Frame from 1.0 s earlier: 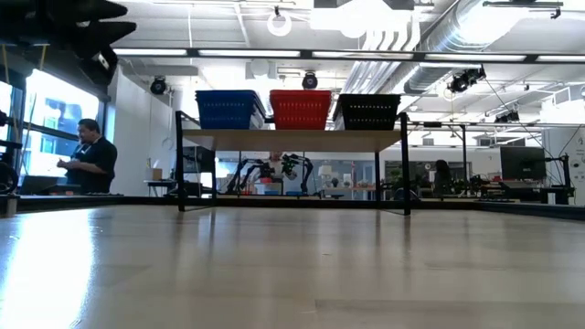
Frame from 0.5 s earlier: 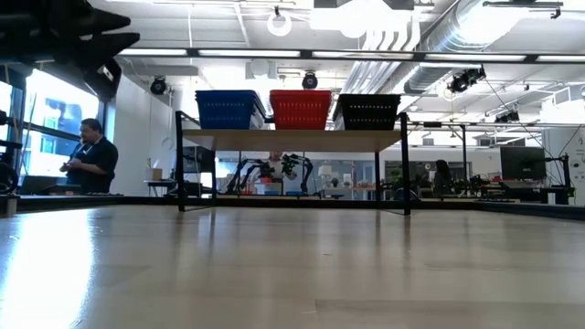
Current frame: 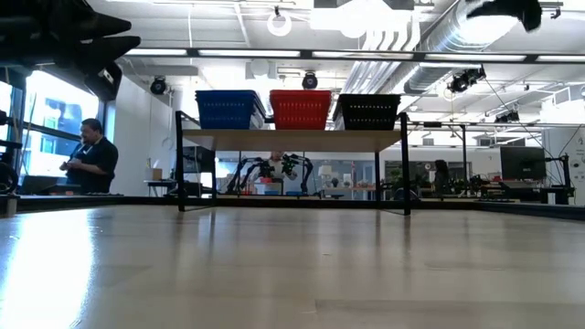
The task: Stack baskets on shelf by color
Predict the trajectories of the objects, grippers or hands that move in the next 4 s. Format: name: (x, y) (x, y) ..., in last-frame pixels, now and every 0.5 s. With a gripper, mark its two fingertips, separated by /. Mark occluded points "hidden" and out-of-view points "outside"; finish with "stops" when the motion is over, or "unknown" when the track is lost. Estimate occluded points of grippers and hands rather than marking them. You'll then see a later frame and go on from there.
robot's right gripper: outside/(464, 13) (469, 48)/(468, 62) (462, 90)/(461, 102) (456, 100)/(455, 112) stops

